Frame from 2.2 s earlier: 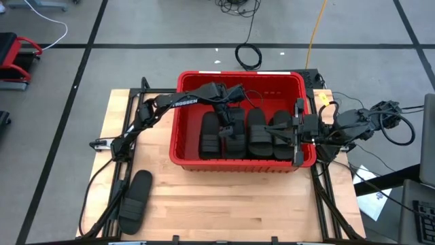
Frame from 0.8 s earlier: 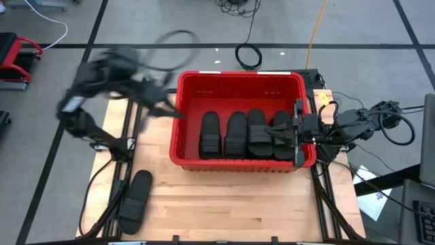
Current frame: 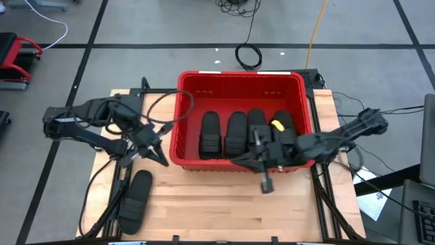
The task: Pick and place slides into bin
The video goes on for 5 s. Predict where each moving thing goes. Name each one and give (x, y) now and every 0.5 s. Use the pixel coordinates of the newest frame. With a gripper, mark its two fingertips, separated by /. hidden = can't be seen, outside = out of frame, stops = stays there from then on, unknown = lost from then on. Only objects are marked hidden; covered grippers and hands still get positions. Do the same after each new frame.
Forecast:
robot's left gripper: (168, 164)/(168, 164) (128, 148)/(128, 148) (128, 142)/(127, 143) (137, 158)/(137, 159) (132, 165)/(131, 165) (128, 184)/(128, 184) (134, 192)/(131, 196) (138, 197)/(129, 206) (138, 200)/(132, 210) (131, 209)/(127, 214) (123, 212)/(123, 212)
robot's right gripper: (234, 159)/(234, 159) (185, 149)/(185, 149) (170, 150)/(170, 150) (172, 140)/(172, 140) (227, 131)/(227, 131) (256, 129)/(256, 129) stops

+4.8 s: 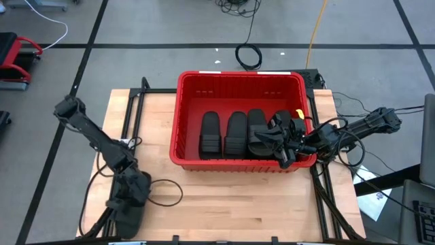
black slide sandal: (133, 206) (143, 179) (180, 145) (211, 122) (209, 123) (205, 129) (210, 131) stops
robot's left gripper: (125, 216)/(125, 216) (133, 194)/(132, 194) (174, 160)/(173, 160) (204, 134)/(204, 134) (204, 126)/(204, 126) (198, 140)/(198, 140) (205, 141)/(205, 141) (209, 140)/(208, 140) (209, 129)/(205, 137) (204, 119)/(198, 131) (181, 115)/(181, 116)
robot's right gripper: (258, 132)/(258, 132) (258, 127)/(258, 127) (267, 138)/(267, 138) (266, 138)/(266, 138) (264, 133)/(264, 133) (263, 135)/(263, 135) (261, 138)/(261, 138) (261, 139)/(261, 139) (260, 139)/(260, 139) (260, 144)/(260, 144) (277, 134)/(277, 134)

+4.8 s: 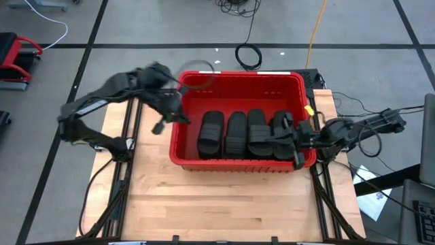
robot's left gripper: (191, 123)/(191, 124) (174, 117)/(174, 117) (160, 111)/(160, 111) (147, 115)/(147, 115) (157, 122)/(157, 122) (158, 119)/(158, 119) (161, 122)/(161, 122) stops
robot's right gripper: (267, 140)/(267, 140) (283, 131)/(283, 131) (284, 127)/(284, 127) (288, 125)/(288, 125) (295, 121)/(295, 121) stops

